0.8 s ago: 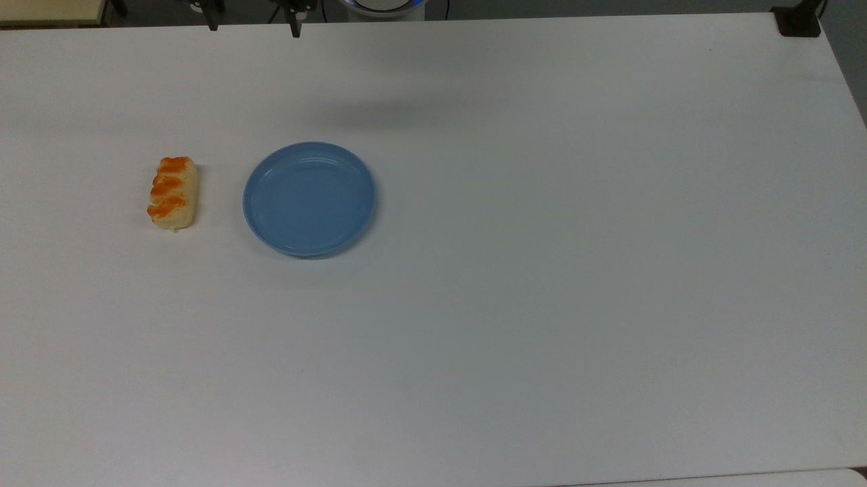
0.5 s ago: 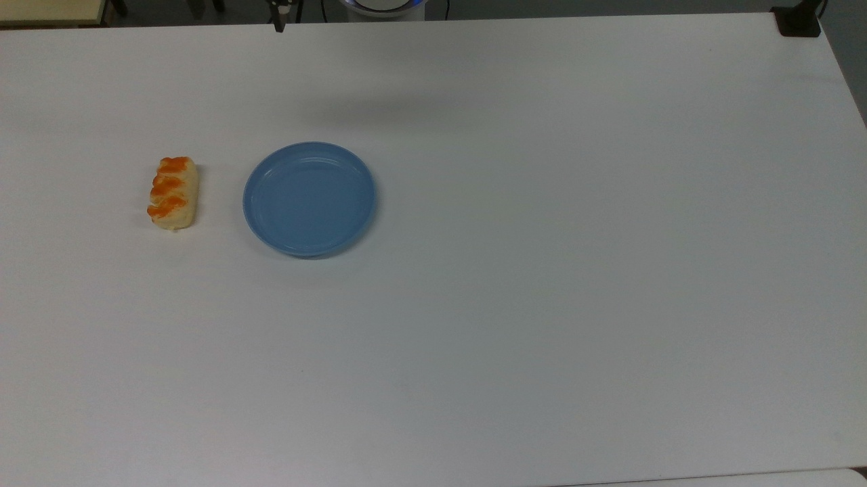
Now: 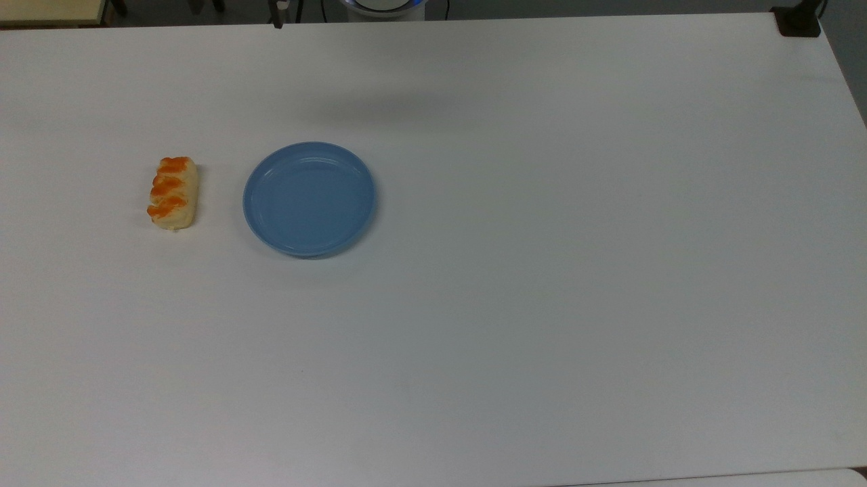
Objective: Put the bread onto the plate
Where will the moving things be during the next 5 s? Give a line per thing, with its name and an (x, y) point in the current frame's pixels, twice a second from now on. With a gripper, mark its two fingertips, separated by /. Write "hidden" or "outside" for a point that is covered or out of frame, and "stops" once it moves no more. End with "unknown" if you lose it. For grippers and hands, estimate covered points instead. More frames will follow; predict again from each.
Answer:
gripper: (201, 11)/(276, 23) (201, 11)/(276, 23) (201, 11)/(276, 23) (202, 11)/(277, 23) (203, 11)/(277, 24) (137, 28)/(213, 36) (109, 84)/(177, 90) (107, 133)/(170, 141) (119, 167)/(178, 175) (134, 179)/(190, 187) (166, 196)/(192, 199)

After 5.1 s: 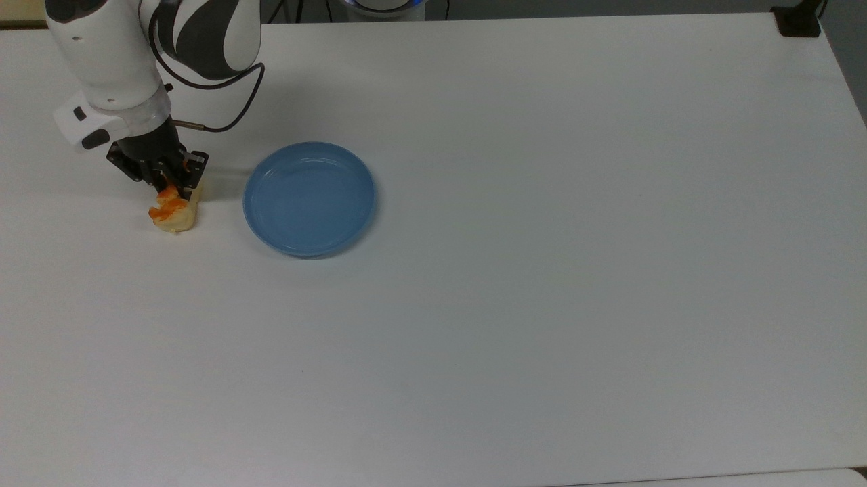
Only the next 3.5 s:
toasted bread roll: (177, 196) (205, 172) (264, 184) (298, 192) (293, 199) (281, 199) stops
gripper: (168, 196)/(188, 199) (199, 172)/(212, 173) (276, 186)/(284, 187) (293, 189)/(300, 190) (288, 193)/(315, 197) (237, 147)/(297, 159) (180, 15)/(251, 31) outside

